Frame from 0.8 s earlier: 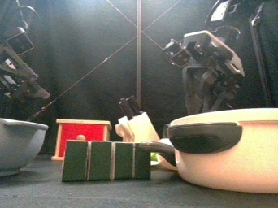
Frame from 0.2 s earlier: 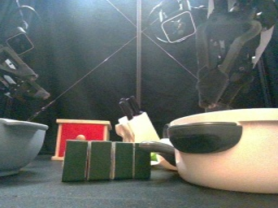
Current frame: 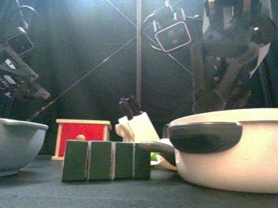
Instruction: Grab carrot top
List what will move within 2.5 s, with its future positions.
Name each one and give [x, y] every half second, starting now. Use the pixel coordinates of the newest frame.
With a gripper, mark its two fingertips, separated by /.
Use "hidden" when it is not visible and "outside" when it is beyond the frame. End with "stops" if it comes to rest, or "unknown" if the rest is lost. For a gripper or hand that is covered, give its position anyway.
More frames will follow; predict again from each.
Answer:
cream pot with dark handles: [238, 150] [238, 150] [233, 150] [229, 151] [224, 150] [217, 150]
green segmented toy cucumber block: [106, 161] [106, 161] [106, 161] [103, 161] [101, 161] [99, 160]
pan with gray handle: [182, 155] [182, 155] [179, 156] [175, 156] [176, 155] [173, 155]
robot's right gripper: [197, 108]/[206, 128] [197, 141]/[205, 150] [191, 147]/[199, 153] [192, 163]/[202, 164] [181, 146]/[195, 148] [180, 158]/[194, 156]

